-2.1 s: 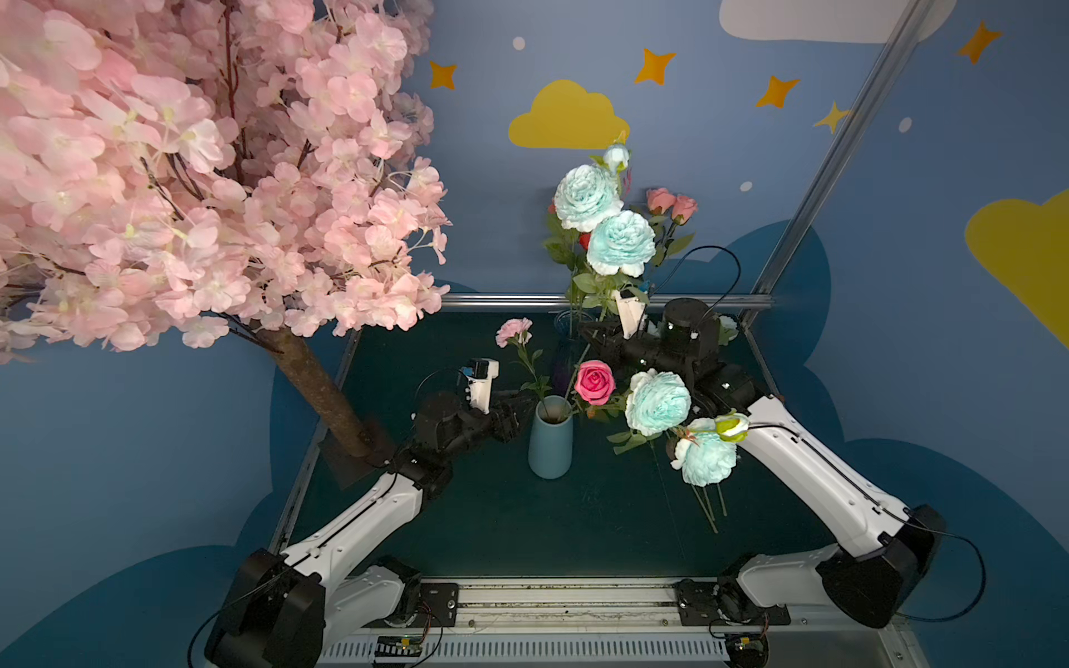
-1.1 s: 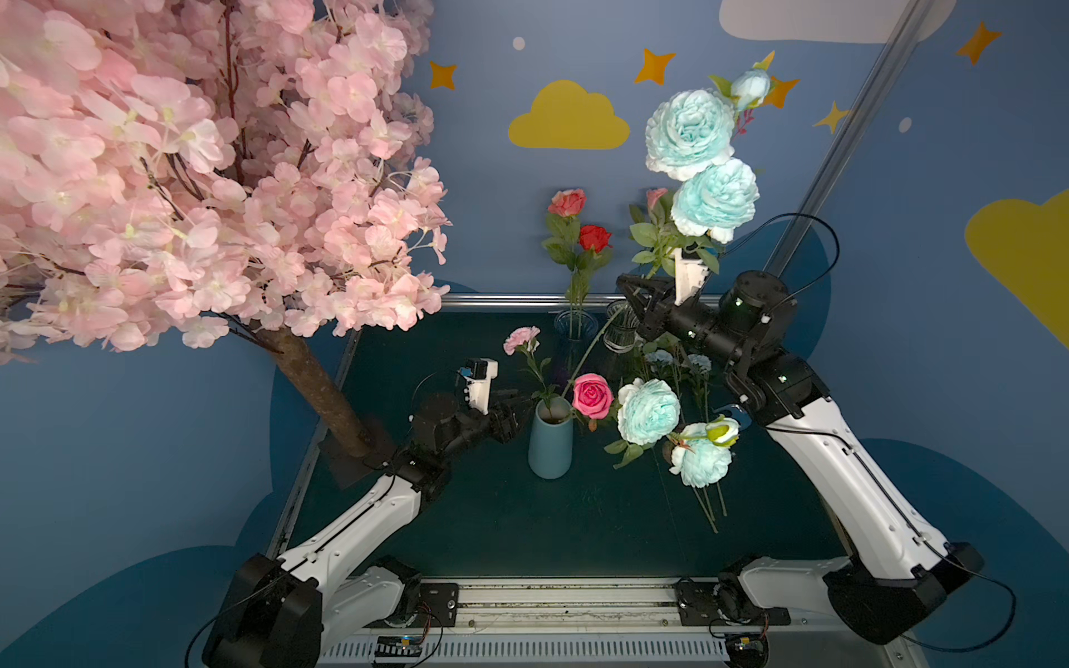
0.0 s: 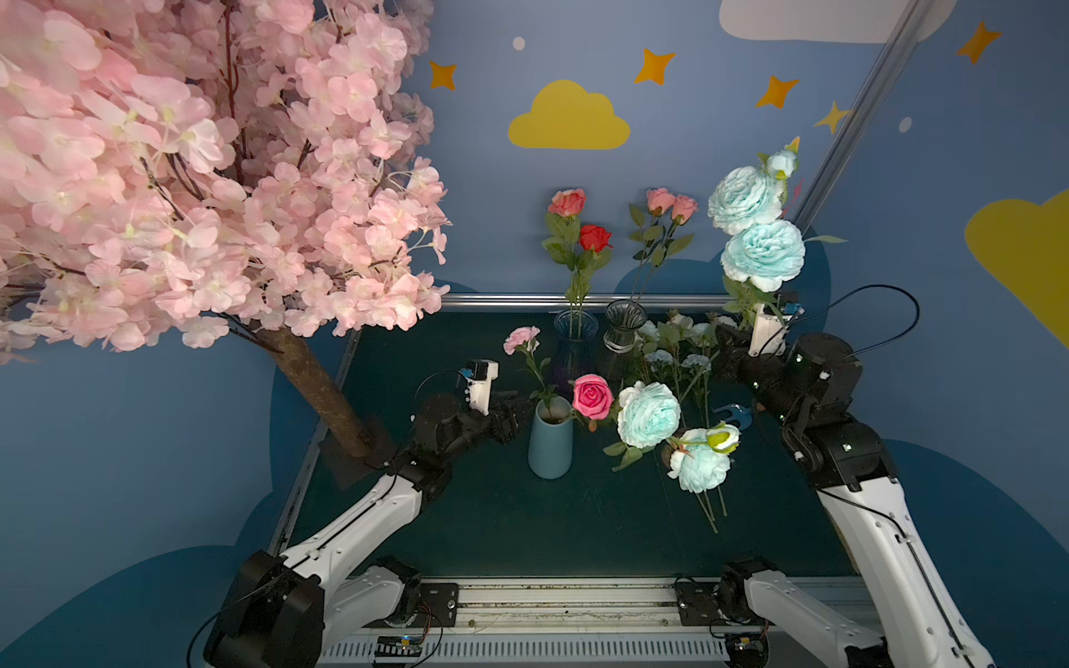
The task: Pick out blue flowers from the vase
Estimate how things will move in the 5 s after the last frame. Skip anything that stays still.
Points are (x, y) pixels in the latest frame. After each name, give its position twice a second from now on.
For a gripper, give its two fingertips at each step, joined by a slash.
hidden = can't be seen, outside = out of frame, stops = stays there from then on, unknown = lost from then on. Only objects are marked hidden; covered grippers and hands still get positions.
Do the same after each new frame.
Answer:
blue peony stem with blue bud: (753, 259) (708, 291) (703, 316) (698, 342) (695, 358) stops
left gripper: (533, 394)/(534, 407) (533, 394)/(534, 407) (533, 394)/(534, 407) (533, 394)/(534, 407) (533, 394)/(534, 407) (533, 394)/(534, 407) (533, 394)/(534, 407) (524, 394)/(529, 407) (511, 393)/(521, 406) (537, 419)/(548, 429) (531, 443)/(540, 452)
right gripper: (715, 331)/(715, 339) (715, 374)/(715, 382) (710, 383)/(712, 390) (705, 392)/(710, 398) (700, 397)/(707, 403) (697, 397)/(706, 403) (693, 396)/(704, 404) (688, 404)/(700, 413) (683, 418)/(694, 428) (665, 444)/(673, 456) (643, 452)/(644, 467)

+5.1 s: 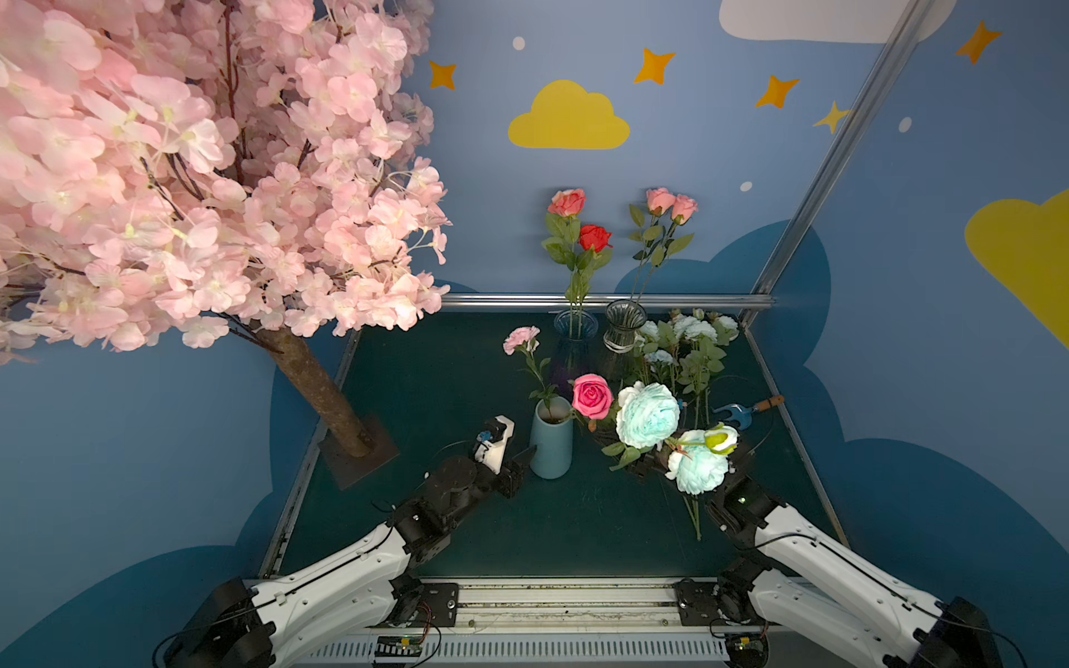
blue peony stem with green bud: (665, 436) (640, 434) (646, 424) (635, 379) (657, 335) (679, 290) (749, 248) (799, 239) (770, 268) (717, 305) (690, 332)
bright pink rose: (586, 402) (571, 404) (575, 397) (568, 374) (550, 389) (532, 403) (518, 407) stops
left gripper: (528, 448)/(536, 456) (503, 436)/(506, 448) stops
right gripper: (638, 453)/(638, 468) (600, 438)/(595, 453) (605, 431)/(601, 441) (571, 406)/(570, 412) (585, 377)/(584, 383) (599, 347)/(599, 354) (624, 320)/(624, 326) (658, 317)/(658, 324) (689, 347)/(689, 354) (707, 382)/(708, 389) (692, 389)/(696, 394)

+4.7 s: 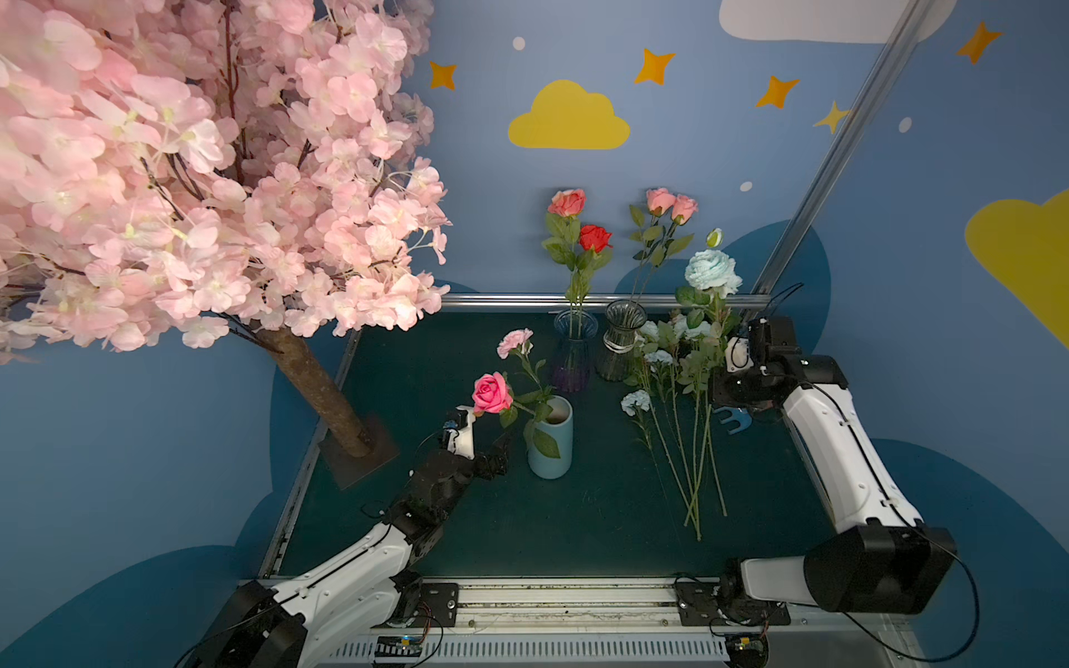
blue peony stem with green bud: (705, 314) (680, 344) (671, 357) stops
pale pink carnation: (521, 356) (521, 356) (521, 356) (521, 356) (521, 356) (521, 356) (522, 353) (525, 352) (536, 350) (539, 347) (536, 338)
left gripper: (506, 433)/(511, 444) (506, 433)/(511, 444) (506, 433)/(511, 444) (506, 433)/(511, 444) (507, 429)/(513, 441) (509, 424)/(517, 437) (522, 409)/(529, 426) (528, 397)/(536, 417) (538, 398)/(557, 406) (538, 400)/(561, 402) (531, 393)/(555, 395)
right gripper: (701, 386)/(703, 392) (687, 391)/(692, 396) (678, 401)/(685, 404) (676, 398)/(687, 405) (674, 396)/(684, 407) (672, 394)/(678, 409) (641, 397)/(646, 414) (626, 397)/(631, 413) stops

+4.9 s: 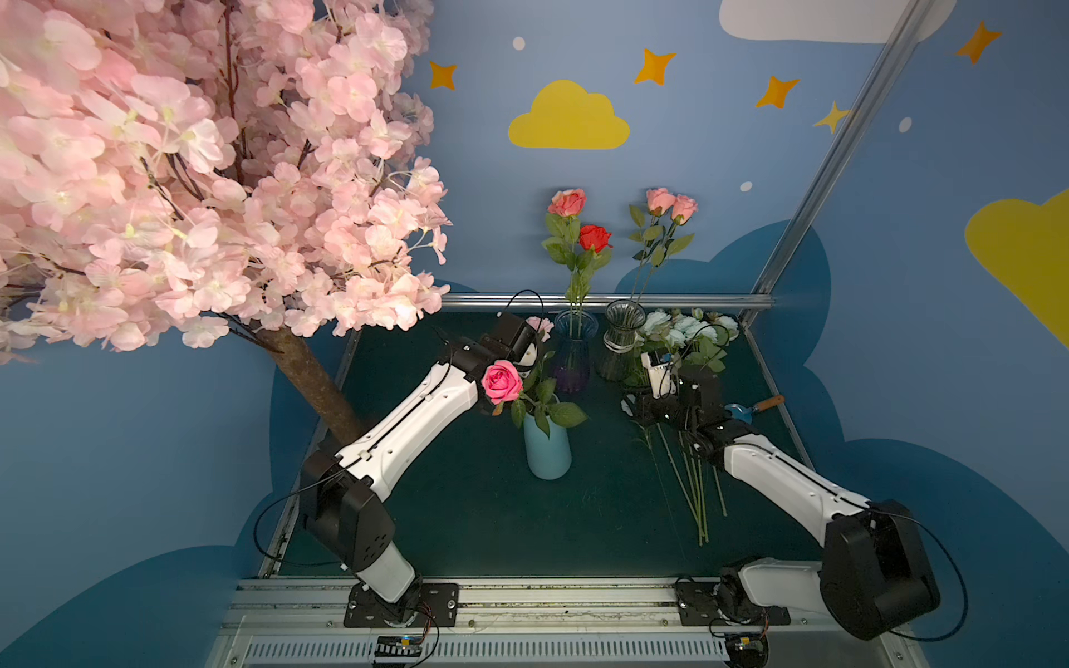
teal ceramic vase: (546, 439) (539, 401) (530, 372) (524, 365) stops
bright pink rose: (523, 396) (519, 373) (516, 348) (519, 336) (542, 298) (551, 306) (550, 311) stops
pale pink carnation: (538, 344) (529, 314) (521, 291) (518, 285) hidden (523, 282) stops
left gripper: (533, 401)/(556, 402) (526, 364)/(549, 366) (517, 337)/(540, 338) (512, 330)/(535, 332) (510, 332)/(536, 333) (509, 334)/(538, 336) (508, 336)/(538, 337) (478, 356)/(499, 359) (464, 377)/(486, 381) (450, 399)/(472, 402) (436, 421)/(458, 424)
right gripper: (626, 396)/(631, 412) (626, 396)/(631, 412) (625, 396)/(630, 412) (623, 397)/(628, 414) (622, 397)/(627, 414) (621, 397)/(626, 414) (621, 397)/(626, 414) (626, 399)/(631, 416) (649, 409)/(656, 421) (672, 419)/(681, 426) (695, 429)/(707, 431)

